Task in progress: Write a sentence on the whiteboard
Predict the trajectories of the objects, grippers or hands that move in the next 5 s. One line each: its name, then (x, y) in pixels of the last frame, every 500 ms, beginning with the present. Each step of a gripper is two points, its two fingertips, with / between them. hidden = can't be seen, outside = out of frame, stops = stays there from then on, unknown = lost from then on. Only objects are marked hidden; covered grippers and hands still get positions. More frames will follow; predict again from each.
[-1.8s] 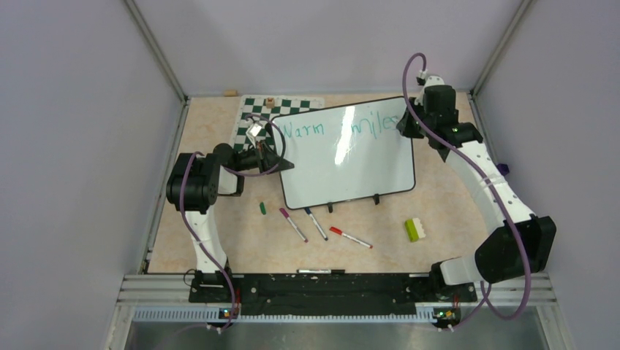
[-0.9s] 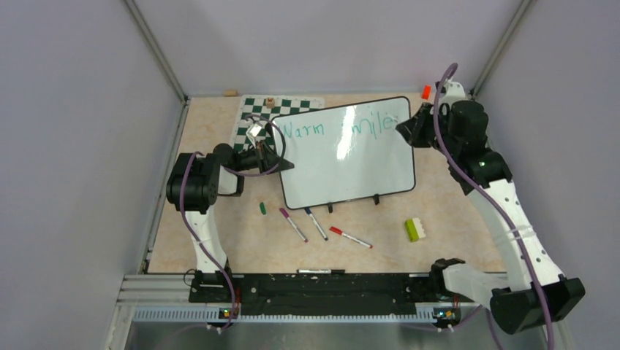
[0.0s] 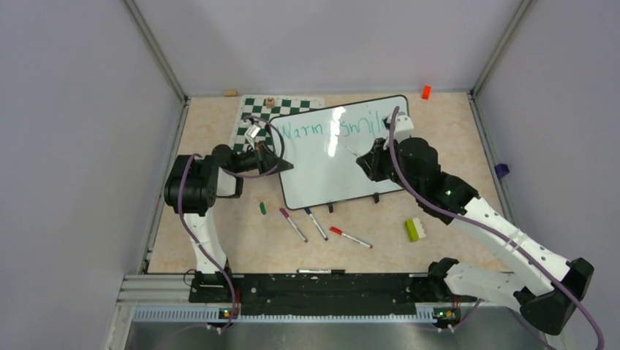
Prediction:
green marker: (360, 157) (325, 173) (298, 160) hidden hidden hidden hidden hidden hidden hidden hidden
robot's right gripper: (359, 159)/(361, 158) (321, 173)/(323, 173) (296, 161)/(298, 160) (300, 165)/(302, 164) (298, 159)/(300, 158) (299, 162)/(300, 161) (302, 173)/(304, 172) (300, 167)/(302, 166) (301, 165)/(302, 164) (306, 166)/(308, 165) (308, 171)/(310, 171)

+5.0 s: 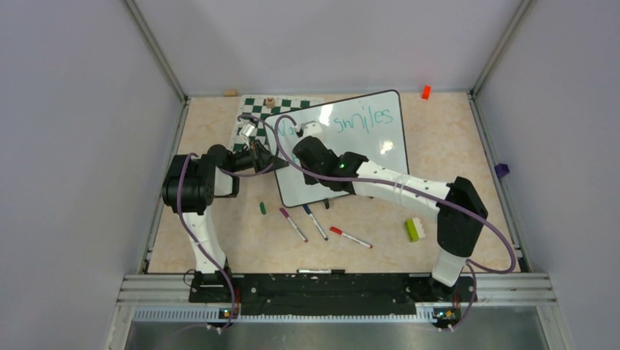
green marker: hidden hidden hidden hidden hidden (315, 155) (320, 157) (326, 158) (331, 160) (330, 160) (327, 158)
robot's right gripper: (308, 171)/(310, 170) (309, 160)/(311, 159) (311, 162)/(313, 162) (318, 162)/(320, 162) (320, 158)/(322, 157) (313, 157)/(315, 157) (318, 171)/(320, 171) (324, 161)/(326, 161) (330, 159)/(332, 158) stops

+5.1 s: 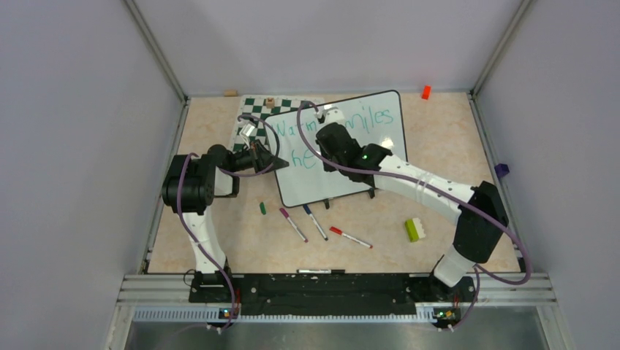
green marker: (326, 158) (325, 160) (326, 162) (326, 157) (325, 156) (325, 156) (331, 152) (332, 154) (333, 157) (334, 157) (335, 149)

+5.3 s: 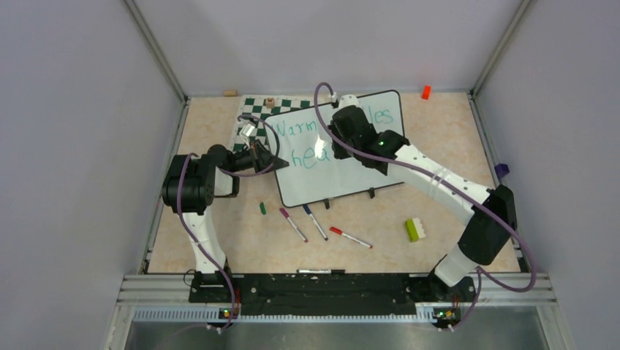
green marker: (335, 144) (337, 151) (344, 154) (355, 158) (360, 159) (354, 156) (350, 154) (353, 165) (354, 167) (353, 162) (353, 159)
robot's right gripper: (335, 146)/(337, 145) (337, 153)/(339, 152) (341, 162)/(343, 161) (354, 157)/(356, 156) (362, 157)/(364, 157) (351, 155)/(352, 155) (350, 156)/(352, 156) (354, 169)/(356, 168) (355, 171)/(357, 171) (353, 163)/(355, 163) (354, 162)/(356, 162)

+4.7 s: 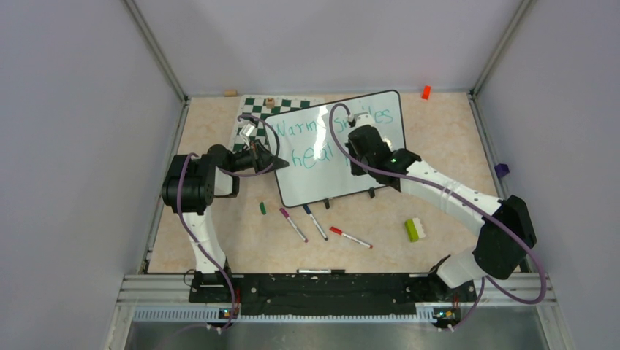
green marker: (353, 160) (354, 159) (358, 162) (361, 165) (363, 162) (363, 159) (363, 157) (363, 156) (363, 159) (367, 161) (373, 158)
robot's right gripper: (354, 162)/(356, 162) (355, 162)/(357, 161) (358, 162)/(360, 162) (361, 170)/(363, 170) (362, 162)/(364, 161) (360, 165)/(362, 165) (365, 163)/(367, 162) (363, 158)/(365, 158) (361, 166)/(363, 166) (368, 165)/(370, 165) (372, 160)/(374, 160)

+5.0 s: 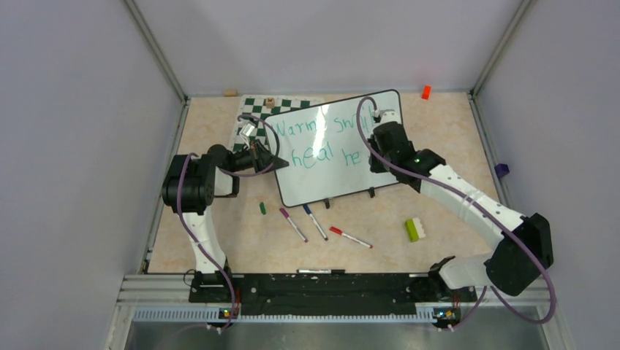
green marker: (373, 158) (371, 155) (369, 154) (371, 157) (372, 152) (374, 158) (379, 150) (378, 147) (377, 147) (378, 146) (380, 153)

